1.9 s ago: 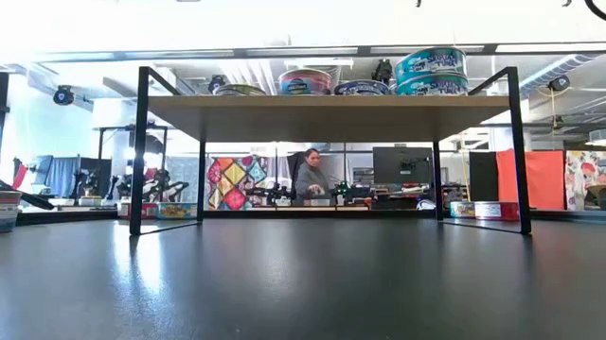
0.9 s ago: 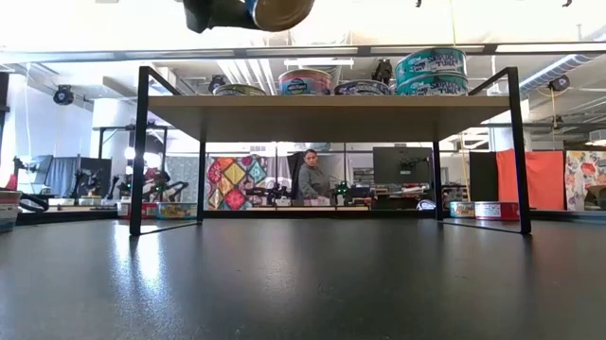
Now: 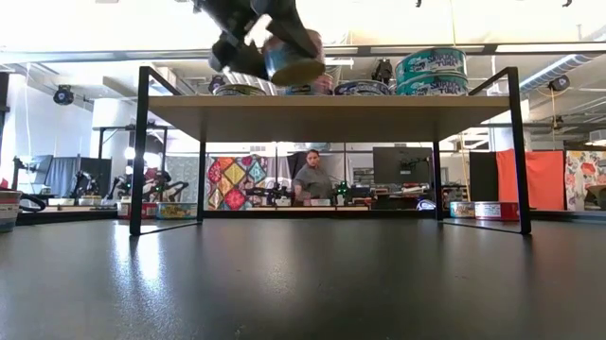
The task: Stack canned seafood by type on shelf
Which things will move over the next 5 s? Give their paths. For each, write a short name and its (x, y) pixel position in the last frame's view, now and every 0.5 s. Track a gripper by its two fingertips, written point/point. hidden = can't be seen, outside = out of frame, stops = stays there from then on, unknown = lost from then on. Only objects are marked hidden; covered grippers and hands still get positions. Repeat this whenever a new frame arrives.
blue and pink salmon can: (294, 58) (312, 68) (293, 79) (291, 79) (289, 79) (289, 79) (290, 78) (291, 78) (295, 78) (302, 80) (307, 81)
left gripper: (316, 57)/(275, 80) (334, 66)/(290, 94) (313, 89)/(271, 102) (311, 89)/(269, 102) (309, 90)/(268, 102) (309, 89)/(268, 102) (310, 88)/(269, 101) (312, 87)/(269, 101) (316, 88)/(274, 102) (323, 90)/(280, 103) (328, 92)/(285, 104)

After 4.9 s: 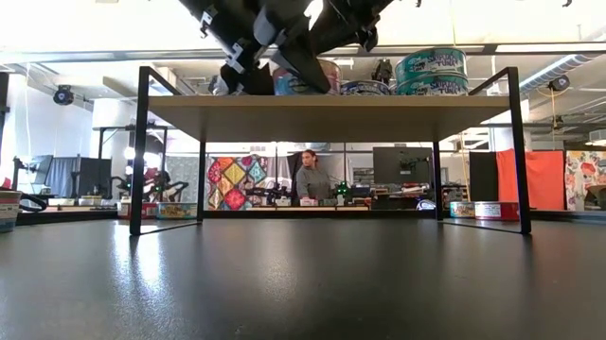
left gripper: (328, 92)/(285, 104) (331, 92)/(287, 103) (325, 83)/(285, 96) (315, 86)/(282, 99) (286, 85)/(264, 98) (254, 54)/(243, 62) (236, 25)/(231, 28) outside outside outside outside
right gripper: (295, 54)/(300, 59) (310, 62)/(315, 66) (315, 67)/(320, 71) (315, 68)/(320, 72) (315, 68)/(320, 72) (312, 68)/(317, 72) (302, 57)/(306, 61) (290, 40)/(294, 44) outside outside outside

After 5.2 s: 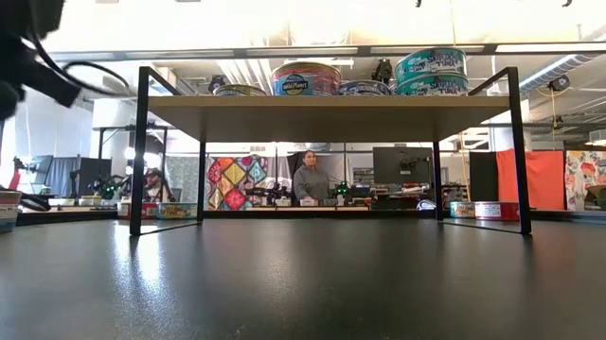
blue and pink salmon can: (2, 212) (1, 212) (0, 212) hidden hidden (5, 231) (27, 231) (43, 231) (39, 233) (33, 234) (26, 236)
right gripper: outside outside outside outside outside outside outside outside outside (185, 166)/(197, 170) (33, 137)/(52, 142)

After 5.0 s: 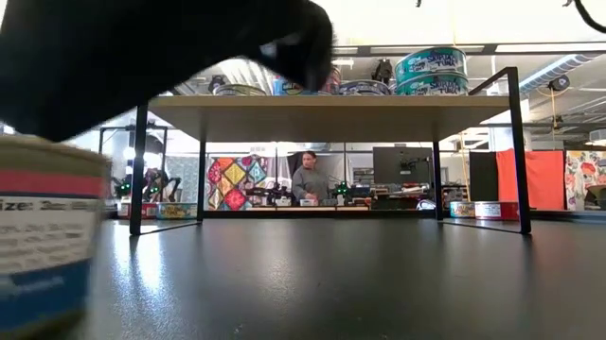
blue and pink salmon can: (26, 236) (14, 231) (29, 232) (62, 230) (83, 227) (86, 227) (92, 228) stops
left gripper: outside outside outside outside outside (0, 241)/(59, 212) outside (0, 255)/(14, 217) (0, 258)/(37, 220) (0, 268)/(72, 230) (5, 280)/(106, 242)
right gripper: (33, 137)/(52, 142) (0, 58)/(0, 64) (32, 101)/(38, 107) (117, 159)/(131, 163) (213, 161)/(227, 165) (250, 223)/(261, 226) (265, 191)/(275, 194) (245, 209)/(258, 211) (222, 237)/(236, 240) (213, 245)/(226, 248) (200, 252)/(214, 254)

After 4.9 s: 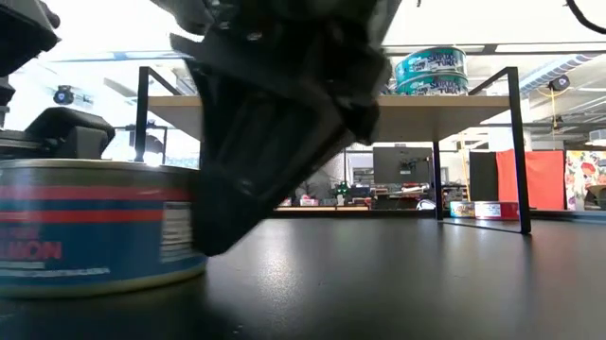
blue and pink salmon can: (92, 229) (97, 231) (99, 232) hidden hidden hidden hidden (293, 17) (290, 18) (293, 27) (290, 44)
left gripper: (0, 279)/(99, 241) (27, 285)/(132, 247) (43, 288)/(151, 250) outside outside outside outside (318, 7)/(271, 39) (316, 7)/(270, 41) (322, 23)/(271, 53) (321, 53)/(268, 72)
right gripper: (201, 251)/(214, 253) (195, 257)/(212, 260) (191, 260)/(210, 263) outside outside outside outside outside outside outside outside

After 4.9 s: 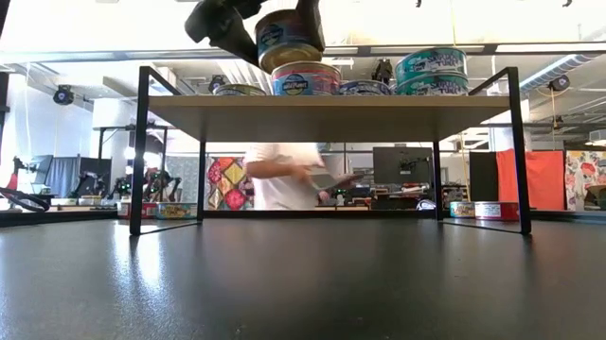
blue and pink salmon can: (289, 42) (295, 49) (308, 48) (308, 51) (308, 52) (310, 53) stops
left gripper: (320, 51)/(267, 71) (326, 59)/(272, 75) (339, 61)/(278, 74) (339, 65)/(279, 76) (325, 67)/(270, 78) (301, 69)/(255, 81) (260, 48)/(222, 56) (259, 53)/(233, 60) (263, 67)/(253, 71) (277, 58)/(271, 63) (277, 51)/(271, 56)
right gripper: outside (298, 19)/(303, 23) (305, 40)/(310, 43) (306, 44)/(311, 47) (307, 45)/(312, 49) (307, 44)/(312, 48) (307, 44)/(312, 48) (357, 38)/(362, 41) (357, 53)/(362, 56) (348, 59)/(353, 63) (345, 59)/(349, 63)

